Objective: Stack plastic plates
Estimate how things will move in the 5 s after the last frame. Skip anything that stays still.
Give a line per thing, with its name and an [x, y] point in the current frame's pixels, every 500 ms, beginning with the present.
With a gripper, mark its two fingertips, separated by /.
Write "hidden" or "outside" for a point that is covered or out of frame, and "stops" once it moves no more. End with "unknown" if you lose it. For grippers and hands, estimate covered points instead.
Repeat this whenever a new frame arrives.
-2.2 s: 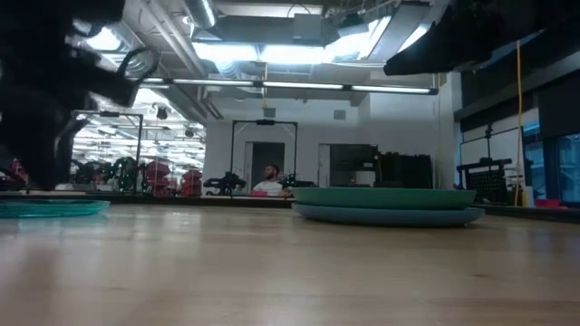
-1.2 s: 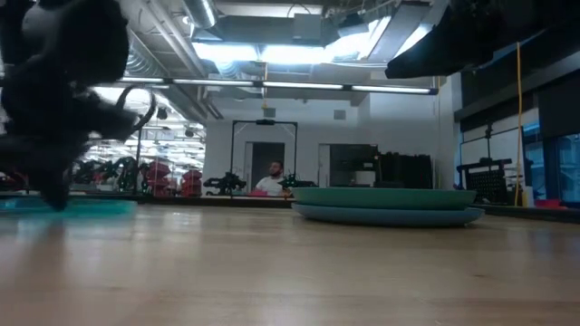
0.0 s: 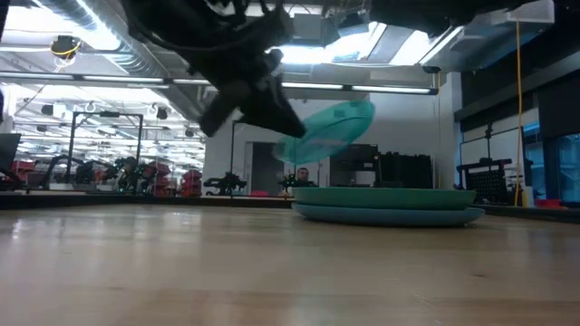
translucent teal plate: [324, 132] [350, 159] [356, 187] hidden hidden hidden hidden hidden hidden hidden hidden
translucent lime green plate: hidden hidden hidden hidden hidden [7, 197] [25, 206] [131, 189] [255, 170] [341, 174] [364, 182]
robot's left gripper: [303, 133]/[303, 133] [338, 161]/[338, 162] [320, 136]/[320, 145] [138, 104]/[119, 90] outside outside outside [86, 165]/[85, 165] [250, 139]/[250, 139] [324, 163]/[324, 163] [324, 169]/[321, 173]
robot's right gripper: [373, 6]/[371, 16] [374, 8]/[372, 18] [375, 12]/[372, 22] [376, 16]/[373, 26] [376, 17]/[373, 27] [377, 20]/[374, 30] [377, 21]/[374, 31] [377, 21]/[374, 31] [377, 21]/[374, 31] [377, 21]/[374, 31] [374, 27]/[373, 38]

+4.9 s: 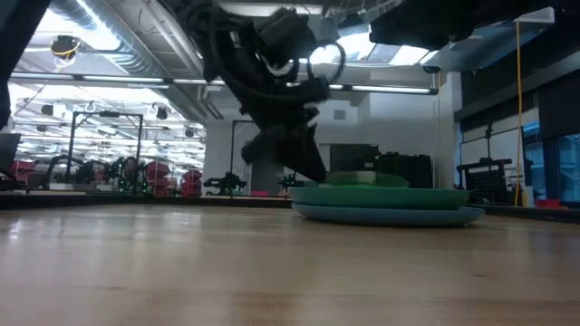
robot's left gripper: [325, 176]/[323, 180] [296, 124]/[294, 126] [210, 104]/[207, 101] [171, 103]/[169, 101] [162, 95]/[162, 95] [150, 76]/[149, 76] [146, 70]/[145, 70] [146, 69]/[146, 68] [148, 70]/[148, 70] [149, 67]/[149, 67] [148, 72]/[147, 71]
robot's right gripper: [373, 27]/[372, 37] [371, 32]/[370, 41] [350, 58]/[350, 67] [366, 96]/[365, 98] [382, 103]/[382, 104] [379, 109]/[379, 109] [382, 102]/[382, 102] [407, 107]/[407, 107] [419, 128]/[419, 128] [447, 115]/[447, 115] [455, 114]/[455, 114]

